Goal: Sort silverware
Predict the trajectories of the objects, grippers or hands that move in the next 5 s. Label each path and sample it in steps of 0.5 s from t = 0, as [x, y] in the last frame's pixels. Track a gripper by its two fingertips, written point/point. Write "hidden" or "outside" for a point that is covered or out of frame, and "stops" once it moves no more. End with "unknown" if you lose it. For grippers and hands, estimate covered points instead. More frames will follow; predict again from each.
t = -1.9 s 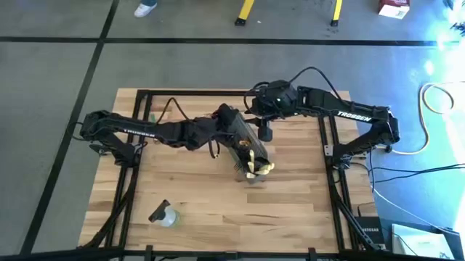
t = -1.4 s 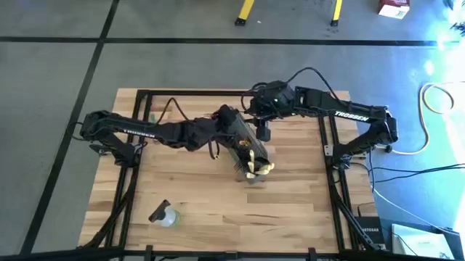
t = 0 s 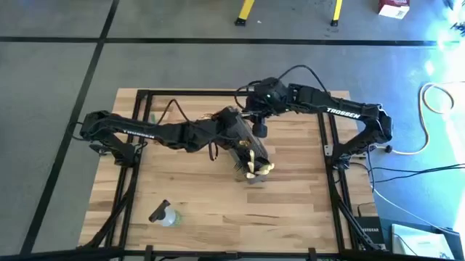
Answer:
gold spoon with green handle: hidden hidden [230, 111] [239, 101] [256, 113] [254, 115] stops
left gripper: [243, 136]/[238, 143] [242, 137]/[238, 143] [241, 138]/[238, 144] [238, 130]/[235, 141] [249, 125]/[250, 133] [246, 115]/[244, 122] [248, 113]/[247, 120] [251, 111]/[251, 118] stops
right gripper: [238, 114]/[238, 117] [239, 113]/[238, 116] [239, 113]/[239, 115] [246, 104]/[246, 107] [259, 116]/[259, 118] [255, 117]/[255, 120] stops

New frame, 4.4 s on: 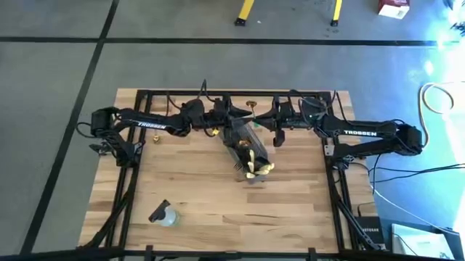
gold spoon with green handle: [254, 115] [253, 115] [253, 115] [252, 116] [252, 117] [250, 120] [248, 124] [246, 129] [241, 134] [236, 138] [234, 137]
left gripper: [252, 112]/[252, 119] [252, 113]/[252, 117] [252, 113]/[252, 116] [253, 114]/[253, 116] [253, 115]/[253, 117] [252, 119]/[252, 121] [252, 123]/[252, 126] [250, 128]/[250, 130] [243, 133]/[243, 136] [238, 138]/[236, 140] [236, 136]/[234, 141]
right gripper: [252, 118]/[252, 120] [252, 119]/[252, 121] [252, 119]/[252, 121] [252, 119]/[252, 122] [254, 119]/[254, 123] [262, 115]/[261, 123] [270, 111]/[268, 124] [276, 108]/[273, 125] stops

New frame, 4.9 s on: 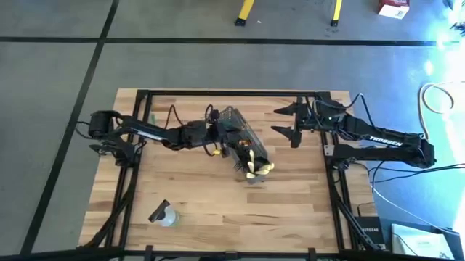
left gripper: [235, 138]/[234, 141] [237, 130]/[232, 141] [228, 121]/[230, 133] [218, 112]/[225, 125] [204, 109]/[211, 118] [190, 106]/[197, 112] [179, 112]/[185, 119] [169, 117]/[172, 126] [161, 122]/[164, 131] [158, 125]/[163, 134] [159, 127]/[164, 135]

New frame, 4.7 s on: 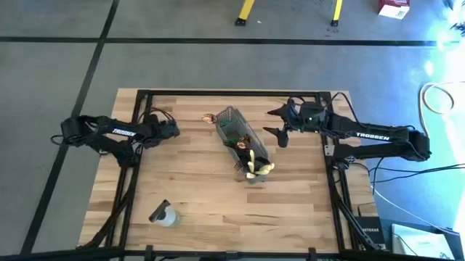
left gripper: [158, 126]/[163, 135] [159, 128]/[164, 136] [161, 130]/[166, 137] [162, 131]/[166, 138] [163, 132]/[166, 139] [166, 129]/[162, 136] [168, 129]/[160, 136] [167, 131]/[160, 136] [165, 132]/[160, 136] [164, 133]/[161, 136] [171, 135]/[169, 137]
right gripper: [267, 112]/[262, 128] [267, 113]/[263, 129] [267, 114]/[264, 130] [266, 121]/[265, 136] [265, 128]/[265, 145] [265, 133]/[266, 149] [265, 139]/[268, 155] [266, 141]/[269, 157] stops

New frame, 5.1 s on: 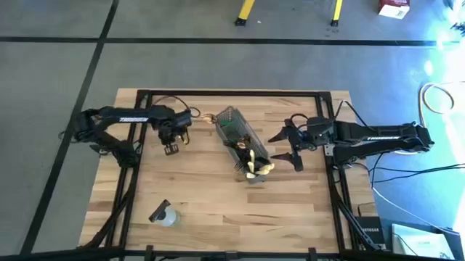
gold spoon with green handle: [171, 135] [173, 144] [176, 152] [177, 157] [177, 157] [177, 156] [178, 156] [181, 155] [193, 156] [209, 148] [229, 143]
left gripper: [173, 135]/[171, 137] [175, 142]/[174, 145] [177, 150]/[177, 152] [178, 155]/[180, 157] [179, 155]/[181, 157] [180, 155]/[181, 157] [180, 154]/[181, 156] [183, 154]/[185, 155] [196, 154]/[196, 156] [211, 146]/[211, 148] [231, 141]/[231, 143]
right gripper: [267, 141]/[270, 157] [268, 139]/[271, 154] [269, 136]/[271, 152] [269, 134]/[271, 150] [269, 134]/[271, 151] [269, 134]/[271, 151] [269, 134]/[271, 151] [268, 133]/[270, 150] [265, 130]/[267, 148] [254, 127]/[256, 142] [253, 125]/[253, 138]

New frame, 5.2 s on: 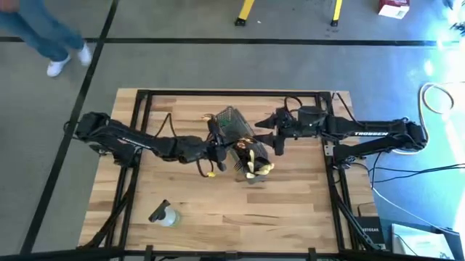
gold spoon with green handle: [237, 142] [238, 140] [239, 139] [241, 138] [241, 141] [240, 144] hidden [236, 133] stops
left gripper: [238, 140]/[239, 142] [239, 138]/[240, 140] [240, 137]/[241, 139] [234, 132]/[239, 140] [215, 130]/[222, 142] [202, 136]/[207, 147] [199, 142]/[202, 152] [197, 142]/[201, 152] [193, 140]/[195, 151] [183, 145]/[184, 153] [181, 151]/[181, 153]
right gripper: [254, 125]/[253, 137] [253, 127]/[252, 135] [251, 129]/[251, 132] [251, 128]/[251, 130] [246, 135]/[247, 137] [239, 141]/[240, 143] [236, 138]/[238, 141] [241, 132]/[244, 143] [277, 124]/[276, 143] [294, 138]/[293, 147] [299, 149]/[299, 152]

